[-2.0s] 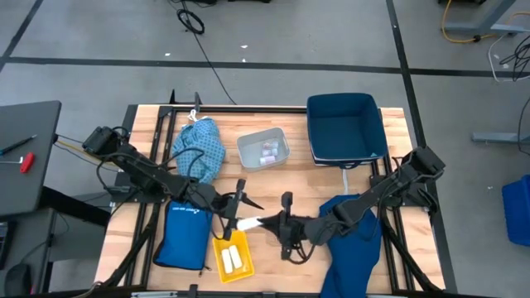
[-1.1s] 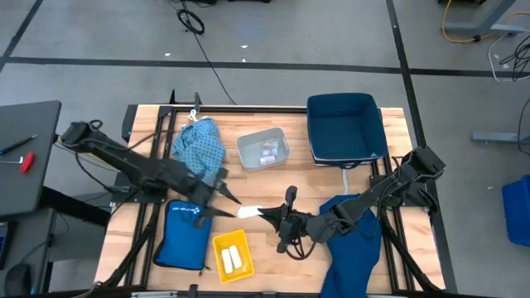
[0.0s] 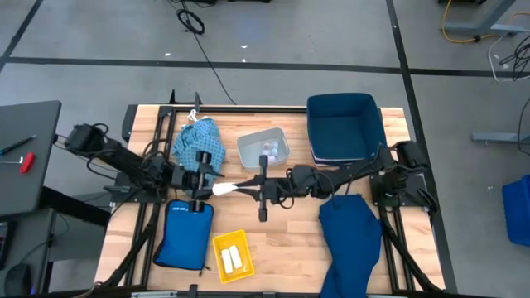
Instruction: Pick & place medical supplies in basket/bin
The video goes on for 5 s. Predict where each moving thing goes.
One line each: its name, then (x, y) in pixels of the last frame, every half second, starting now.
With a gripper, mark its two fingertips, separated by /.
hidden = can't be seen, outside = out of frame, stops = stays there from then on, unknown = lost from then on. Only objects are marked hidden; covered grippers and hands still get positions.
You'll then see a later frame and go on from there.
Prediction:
white gauze roll: (225, 188) (226, 179) (229, 179) (230, 181) (232, 184) (234, 187) (231, 205) (221, 226) (222, 234) (225, 240) (227, 244)
robot's left gripper: (224, 176)/(222, 189) (224, 173)/(222, 187) (235, 175)/(233, 188) (235, 180)/(235, 184) (240, 183)/(239, 186) (241, 187)/(241, 191) (241, 209)/(239, 212) (227, 236)/(225, 238) (230, 242)/(228, 245) (234, 251)/(232, 253) (233, 253)/(230, 255)
robot's right gripper: (232, 188)/(232, 188) (233, 180)/(233, 179) (236, 178)/(236, 177) (236, 181)/(236, 180) (238, 188)/(237, 182) (244, 198)/(243, 186) (259, 208)/(258, 198) (265, 209)/(263, 199) (265, 210)/(264, 199) (268, 212)/(266, 202) (269, 213)/(267, 203)

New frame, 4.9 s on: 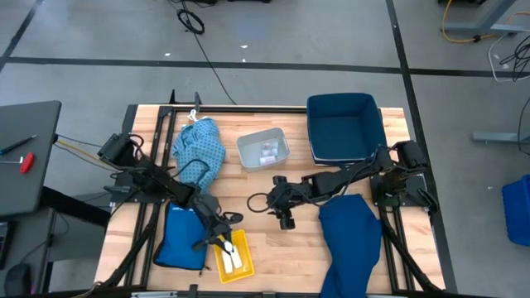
robot's left gripper: (233, 253)/(230, 255) (234, 252)/(229, 256) (239, 249)/(230, 256) (247, 237)/(236, 250) (240, 216)/(231, 230) (238, 195)/(231, 209) (238, 179)/(232, 194) (224, 153)/(220, 168) (218, 141)/(216, 155) (218, 138)/(217, 152) (217, 135)/(216, 150)
robot's right gripper: (269, 213)/(267, 203) (269, 213)/(267, 203) (270, 217)/(268, 207) (267, 216)/(266, 206) (249, 216)/(246, 205) (246, 214)/(243, 202) (294, 191)/(293, 179) (313, 185)/(312, 175) (314, 183)/(313, 174) (313, 174)/(315, 165) (312, 168)/(315, 160)

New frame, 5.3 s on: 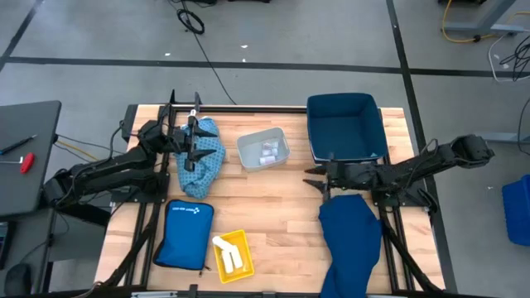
dark blue folded cloth: (350, 246) (350, 246) (350, 246) (344, 245) (329, 235) (310, 222) (302, 223) (294, 224) (293, 223) (292, 219) (289, 215)
robot's right gripper: (303, 179)/(305, 171) (318, 205)/(320, 197) (350, 243)/(354, 236) (331, 245)/(334, 237) (320, 224)/(321, 221) (296, 210)/(296, 209) (280, 195)/(280, 195) (286, 210)/(287, 208) (290, 224)/(291, 210) (297, 234)/(298, 219) (290, 226)/(291, 219)

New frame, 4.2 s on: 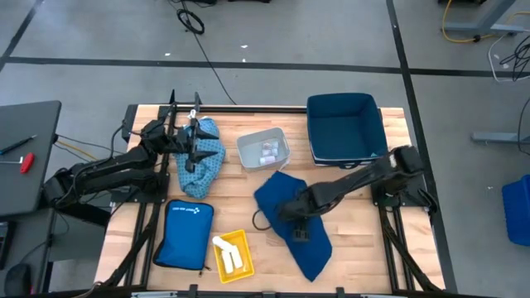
dark blue folded cloth: (294, 222) (290, 217) (287, 212) (284, 205) (287, 189) (302, 149) (322, 117) (341, 113) (341, 124) (337, 129) (334, 131)
robot's right gripper: (295, 229)/(296, 214) (295, 230)/(296, 216) (288, 223)/(288, 220) (283, 203)/(283, 201) (286, 187)/(286, 185) (300, 154)/(302, 152) (320, 117)/(321, 116) (339, 106)/(340, 105) (337, 122)/(338, 121) (332, 134)/(334, 132) (325, 138)/(330, 132)

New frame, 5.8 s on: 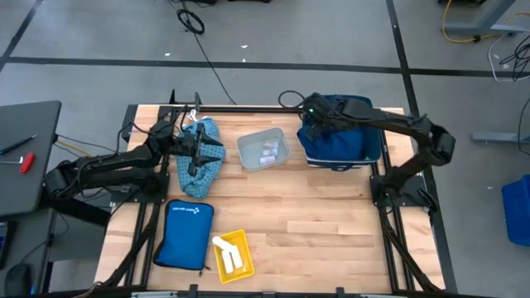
robot's left gripper: (223, 145)/(221, 158) (223, 145)/(221, 158) (223, 145)/(221, 158) (223, 145)/(221, 158) (225, 146)/(222, 159) (225, 144)/(224, 156) (230, 148)/(226, 160) (213, 144)/(218, 158) (193, 149)/(201, 162) (198, 160)/(205, 173) (202, 161)/(210, 172)
robot's right gripper: (313, 122)/(321, 113) (286, 120)/(286, 119) (244, 167)/(244, 167) (233, 206)/(233, 206) (275, 187)/(275, 187) (304, 182)/(304, 182) (305, 188)/(305, 184) (305, 192)/(305, 185) stops

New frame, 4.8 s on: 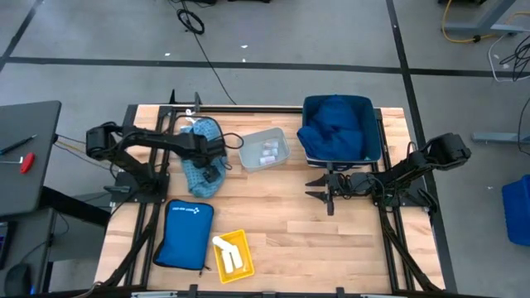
light blue patterned gown: (203, 156) (205, 154) (216, 142) (229, 127) (270, 121) (308, 118) (327, 118) (331, 123) (335, 127) stops
robot's left gripper: (201, 163)/(209, 175) (208, 164)/(209, 166) (220, 151)/(222, 153) (229, 135)/(231, 138) (267, 133)/(268, 137) (303, 127)/(303, 130) (320, 123)/(320, 126) (321, 129)/(320, 132) (325, 124)/(319, 138) (333, 118)/(326, 137) (331, 121)/(325, 138)

